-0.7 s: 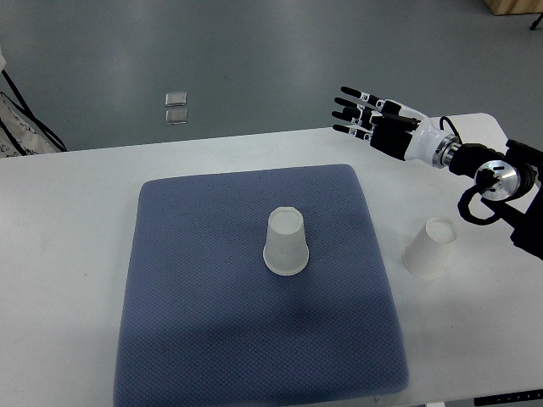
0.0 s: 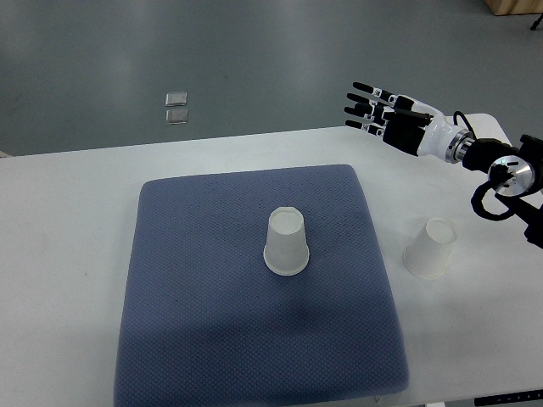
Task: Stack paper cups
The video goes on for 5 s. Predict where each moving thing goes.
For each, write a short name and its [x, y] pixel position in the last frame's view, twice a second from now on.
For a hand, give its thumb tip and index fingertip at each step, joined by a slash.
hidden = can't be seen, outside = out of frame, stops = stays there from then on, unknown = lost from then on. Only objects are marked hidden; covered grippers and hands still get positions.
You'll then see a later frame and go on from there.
white paper cup: [430, 248] [430, 248] [430, 248] [430, 248] [430, 248] [430, 248] [421, 235] [409, 218] [397, 202] [340, 193] [302, 194]
five-fingered robot hand: [384, 115]/[354, 85] [422, 112]/[388, 79] [444, 137]/[407, 95] [443, 191]/[405, 137] [442, 222]/[402, 171] [442, 254]/[400, 205] [433, 246]/[393, 204] [423, 229]/[385, 194] [412, 212]/[377, 184] [358, 203]/[318, 178] [320, 203]/[278, 180]

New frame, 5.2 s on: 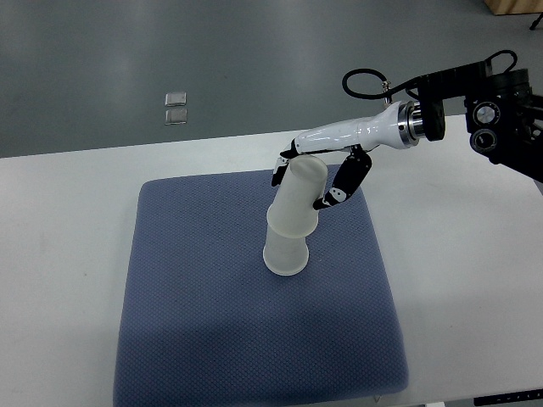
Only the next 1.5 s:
white paper cup: [297, 197] [291, 207] [281, 225] [287, 237]
five-fingered robot hand: [314, 206]/[272, 184] [309, 215]/[265, 190] [300, 221]/[249, 182] [307, 193]/[271, 140]

